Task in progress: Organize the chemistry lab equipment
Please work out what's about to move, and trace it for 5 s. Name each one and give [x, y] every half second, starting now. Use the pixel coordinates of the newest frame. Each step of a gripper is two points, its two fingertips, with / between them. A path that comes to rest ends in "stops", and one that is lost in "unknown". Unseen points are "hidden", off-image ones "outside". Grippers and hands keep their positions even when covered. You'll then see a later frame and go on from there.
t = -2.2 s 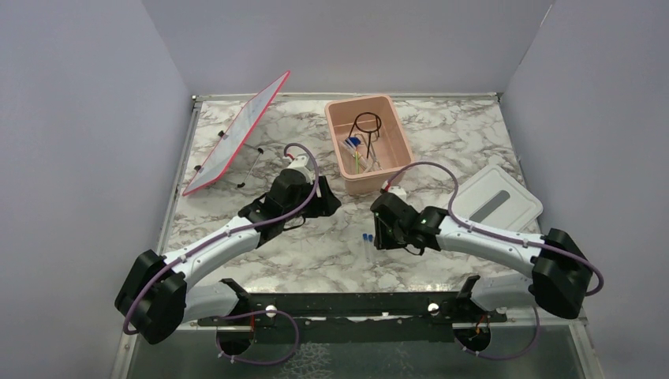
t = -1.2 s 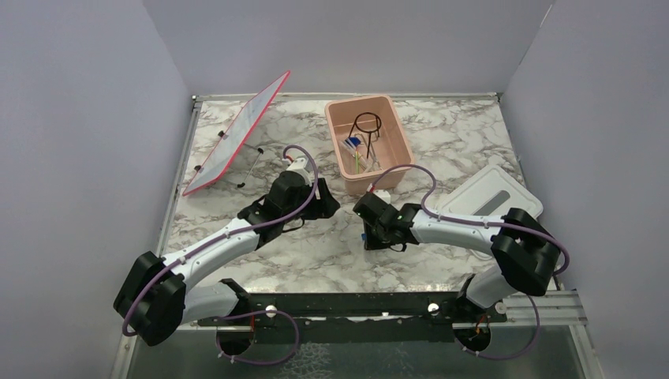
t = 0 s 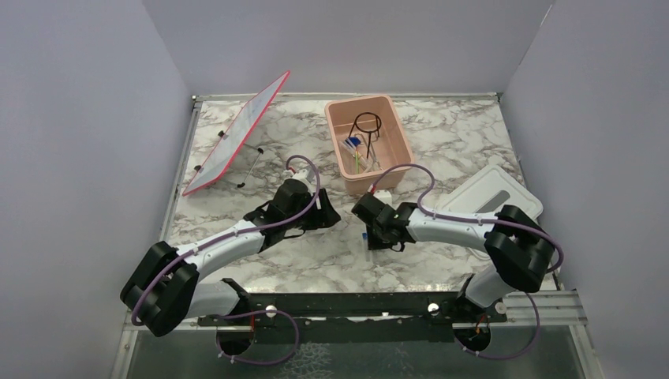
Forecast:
blue-capped test tube: hidden hidden [363, 194] [355, 185] [354, 183] [353, 182] [350, 181] [349, 183] [353, 185] [359, 185] hidden
robot's left gripper: [323, 219]/[340, 217] [325, 214]/[345, 214] [346, 199]/[356, 204] [356, 201]/[358, 202] [349, 197]/[351, 199] [344, 195]/[346, 197] [344, 192]/[346, 194] [344, 192]/[346, 194] [343, 193]/[346, 197] [327, 181]/[344, 192] [325, 181]/[344, 190]
robot's right gripper: [371, 245]/[375, 245] [371, 228]/[374, 227] [358, 188]/[360, 188] [352, 185]/[354, 185] [342, 165]/[352, 166] [351, 173]/[363, 173] [354, 168]/[360, 169] [352, 173]/[355, 174] [351, 173]/[352, 174] [378, 178]/[381, 177] [396, 194]/[400, 193]

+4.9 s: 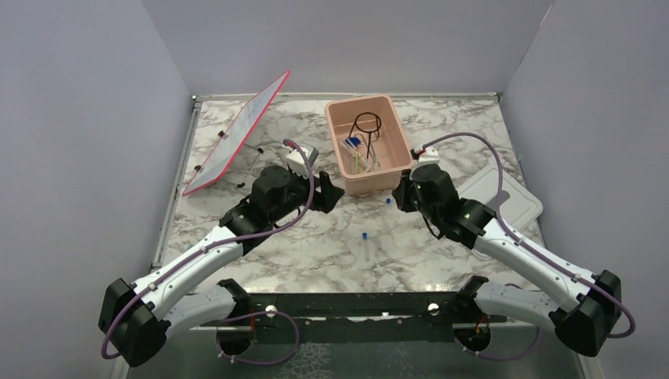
robot's right gripper: [395, 191]/[399, 191] [393, 203]/[397, 202] [388, 202]/[392, 201] [391, 204]/[394, 204] [386, 204]/[397, 203] [399, 204]/[404, 205] [409, 215]/[412, 215] [400, 210]/[403, 210] [396, 207]/[399, 207] [394, 215]/[400, 215] [365, 242]/[376, 240]

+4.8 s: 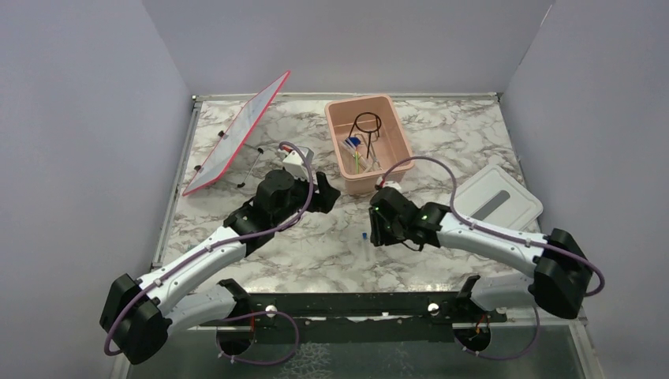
blue-capped test tube: [366, 247] [366, 247] [366, 247] [365, 207] [363, 193] [361, 192] [357, 193] [354, 191] [354, 191] [379, 193] [399, 206]
robot's left gripper: [319, 186]/[339, 191] [310, 186]/[331, 190] [309, 189]/[330, 192] [324, 192]/[347, 201] [349, 199]/[360, 209] [364, 207]/[366, 209] [359, 207]/[360, 208] [354, 205]/[355, 207] [352, 204]/[354, 206] [335, 187]/[354, 201] [330, 184]/[351, 196]
robot's right gripper: [373, 238]/[383, 236] [360, 238]/[370, 237] [362, 237]/[366, 236] [360, 198]/[364, 198] [363, 183]/[366, 182] [358, 184]/[361, 183] [351, 178]/[365, 177] [354, 182]/[361, 183] [354, 183]/[357, 183] [384, 181]/[387, 180] [401, 199]/[404, 199]

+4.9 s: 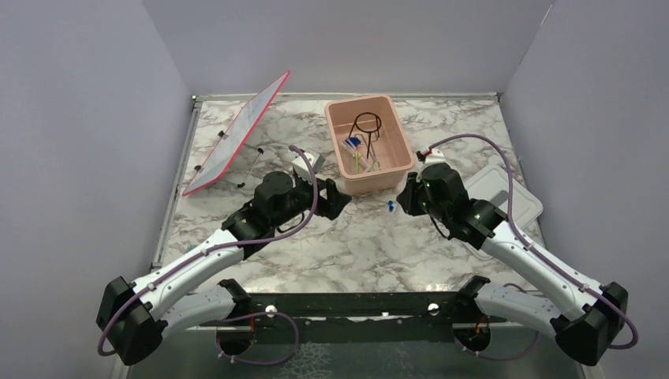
blue-capped test tube: [399, 205] [398, 210] [398, 213] [397, 214] [397, 215] [397, 215] [396, 215] [395, 212] [394, 214] [394, 217] [394, 221]
robot's right gripper: [400, 196]/[403, 196] [397, 203]/[400, 203] [396, 205]/[399, 204] [394, 207]/[399, 206] [398, 200]/[405, 199] [405, 201]/[408, 201] [400, 209]/[402, 209] [398, 200]/[402, 201] [396, 206]/[399, 206] [396, 210]/[399, 211] [395, 215]/[398, 215]

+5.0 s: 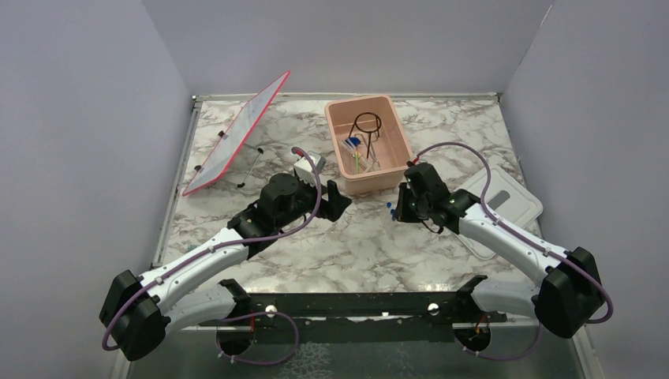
white plastic lid: [488, 211] [488, 211] [488, 211] [488, 211] [488, 211] [488, 211] [488, 211] [481, 191] [473, 171] [458, 164] [452, 137]
robot's left gripper: [330, 189]/[351, 199] [330, 189]/[351, 199] [330, 189]/[351, 199] [326, 188]/[347, 199] [311, 175]/[335, 185] [307, 178]/[332, 189] [312, 180]/[336, 190] [331, 172]/[354, 182] [351, 167]/[376, 173] [389, 165]/[410, 169] [385, 160]/[406, 162]
robot's right gripper: [395, 215]/[398, 215] [396, 207]/[401, 207] [394, 207]/[398, 207] [404, 189]/[411, 190] [441, 177]/[452, 181] [444, 185]/[455, 192] [453, 188]/[460, 194] [452, 184]/[454, 185] [447, 160]/[449, 161] [436, 157]/[438, 158] [430, 142]/[431, 143]

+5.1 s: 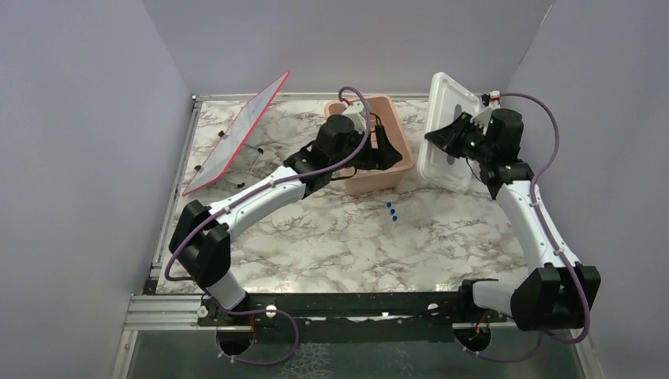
white plastic lid: [451, 132] [410, 129] [379, 131] [368, 135] stops
robot's left gripper: [379, 153]/[399, 155] [317, 146]/[342, 143] [292, 153]/[319, 148] [287, 158]/[315, 153] [292, 161]/[319, 157] [304, 163]/[332, 159] [316, 151]/[342, 145] [326, 150]/[344, 146] [328, 150]/[340, 147] [325, 152]/[336, 149] [323, 152]/[336, 149]
robot's right gripper: [428, 136]/[429, 136] [380, 125]/[382, 125] [348, 146]/[350, 145] [342, 145]/[344, 145] [338, 143]/[346, 142] [385, 122]/[396, 124] [405, 132]/[412, 134] [401, 134]/[405, 134] [396, 133]/[400, 134] [386, 137]/[394, 137] [389, 132]/[396, 133]

